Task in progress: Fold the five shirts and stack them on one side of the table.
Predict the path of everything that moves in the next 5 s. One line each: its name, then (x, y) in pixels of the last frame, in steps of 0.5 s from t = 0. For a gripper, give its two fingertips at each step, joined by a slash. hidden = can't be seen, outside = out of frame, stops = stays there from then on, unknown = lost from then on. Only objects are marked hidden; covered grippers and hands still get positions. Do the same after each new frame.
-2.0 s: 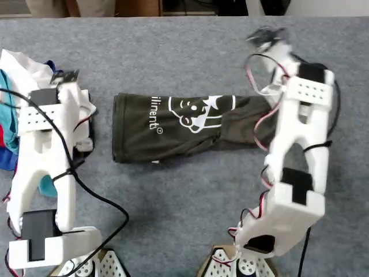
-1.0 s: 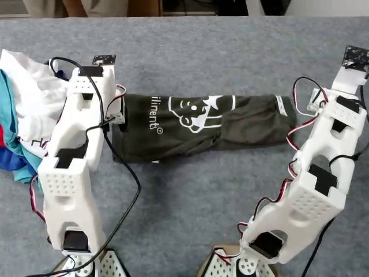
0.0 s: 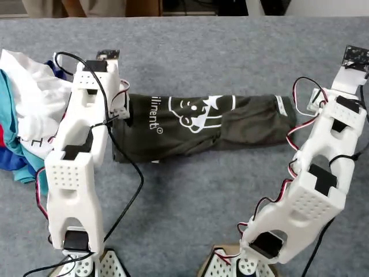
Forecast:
dark olive printed T-shirt: (199, 125) (198, 125) (202, 123) (212, 121) (225, 119) (237, 117) (243, 117) stops
left gripper: (130, 125)/(113, 121) (125, 122)/(116, 120) (134, 115)/(130, 113) (167, 101)/(163, 99) (208, 104)/(204, 101) (251, 110)/(246, 108) (276, 117)/(267, 114) (256, 99)/(239, 97) (228, 94)/(212, 93) (213, 109)/(204, 107) (209, 114)/(202, 112)
right gripper: (315, 114)/(321, 117) (316, 115)/(321, 118) (322, 118)/(328, 121) (338, 126)/(343, 130) (344, 128)/(349, 131) (347, 127)/(352, 131) (348, 127)/(353, 130) (348, 127)/(353, 130) (319, 111)/(326, 115) (283, 90)/(293, 95) (289, 91)/(296, 93)

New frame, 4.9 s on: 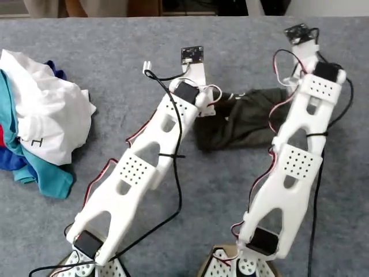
right gripper: (294, 95)/(300, 97) (271, 76)/(277, 78) (272, 89)/(278, 92) (274, 101)/(279, 106) (292, 119)/(297, 123) (287, 109)/(292, 113) (279, 106)/(285, 110) (282, 120)/(287, 123) (284, 133)/(289, 137) (280, 119)/(285, 123) (276, 134)/(281, 137)

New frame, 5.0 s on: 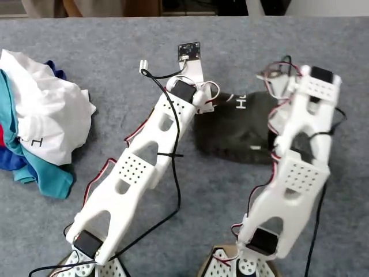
left gripper: (207, 112)/(200, 110) (207, 112)/(200, 110) (207, 112)/(200, 110) (207, 111)/(200, 109) (204, 102)/(194, 104) (206, 95)/(193, 102) (213, 97)/(200, 104) (211, 93)/(198, 99) (208, 82)/(191, 84) (167, 72)/(148, 71) (114, 89)/(95, 87)
right gripper: (276, 134)/(281, 137) (277, 129)/(283, 132) (278, 124)/(284, 127) (280, 126)/(286, 130) (284, 141)/(290, 144) (283, 121)/(289, 124) (277, 106)/(284, 108) (285, 110)/(292, 113) (305, 113)/(313, 116) (300, 132)/(309, 141) (283, 138)/(293, 153)

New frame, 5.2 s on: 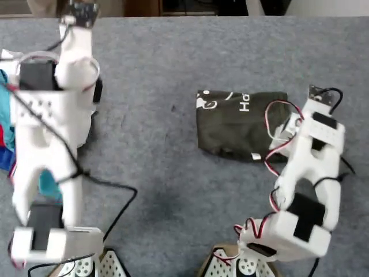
dark olive printed T-shirt: (244, 125) (244, 125) (244, 125) (243, 123) (262, 112) (253, 108) (237, 105) (227, 103) (241, 112) (238, 116) (222, 113)
left gripper: (97, 102)/(78, 101) (86, 120)/(69, 119) (76, 138)/(60, 136) (74, 142)/(58, 140) stops
right gripper: (278, 133)/(288, 151) (273, 131)/(283, 150) (269, 129)/(278, 149) (272, 131)/(278, 140) (307, 107)/(312, 111) (280, 93)/(285, 95) (234, 82)/(240, 83) (232, 88)/(238, 88) (273, 110)/(278, 111) (272, 119)/(278, 120) (243, 111)/(249, 111)

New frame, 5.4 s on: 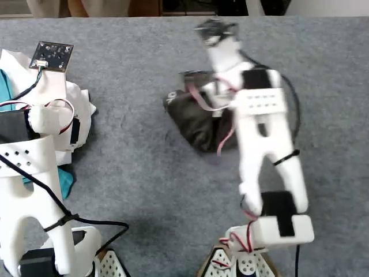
dark olive printed T-shirt: (209, 111) (231, 113) (241, 114) (243, 114) (241, 114) (238, 113) (237, 112) (240, 110) (252, 109) (266, 110) (269, 110)
left gripper: (74, 142)/(58, 140) (74, 142)/(58, 140) (74, 142)/(58, 140) (74, 142)/(58, 140) (74, 142)/(58, 140) (74, 142)/(58, 140) (74, 142)/(58, 140) (74, 142)/(58, 140) (74, 142)/(58, 140) (74, 142)/(58, 140) (87, 138)/(71, 135)
right gripper: (219, 106)/(225, 104) (263, 108)/(269, 109) (281, 110)/(288, 114) (283, 112)/(292, 120) (274, 115)/(284, 128) (267, 114)/(276, 128) (269, 115)/(276, 124) (277, 111)/(282, 116) (291, 111)/(297, 115) (307, 112)/(313, 117) (314, 99)/(323, 109)

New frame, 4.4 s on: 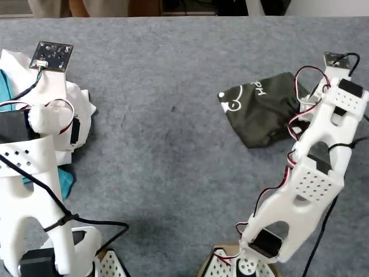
dark olive printed T-shirt: (266, 110) (269, 110) (269, 110) (269, 110) (269, 110) (270, 110) (275, 112) stops
left gripper: (74, 142)/(58, 140) (74, 142)/(58, 140) (138, 122)/(121, 117) (230, 113)/(219, 109) (238, 115)/(229, 112) (235, 113)/(226, 110) (232, 116)/(224, 111) (219, 96)/(208, 99) (222, 99)/(211, 103) (226, 103)/(215, 106) (229, 107)/(219, 108)
right gripper: (306, 115)/(311, 118) (311, 103)/(320, 112) (326, 84)/(337, 95) (316, 91)/(328, 102) (314, 98)/(325, 108) (311, 112)/(320, 120) (317, 118)/(325, 125) stops

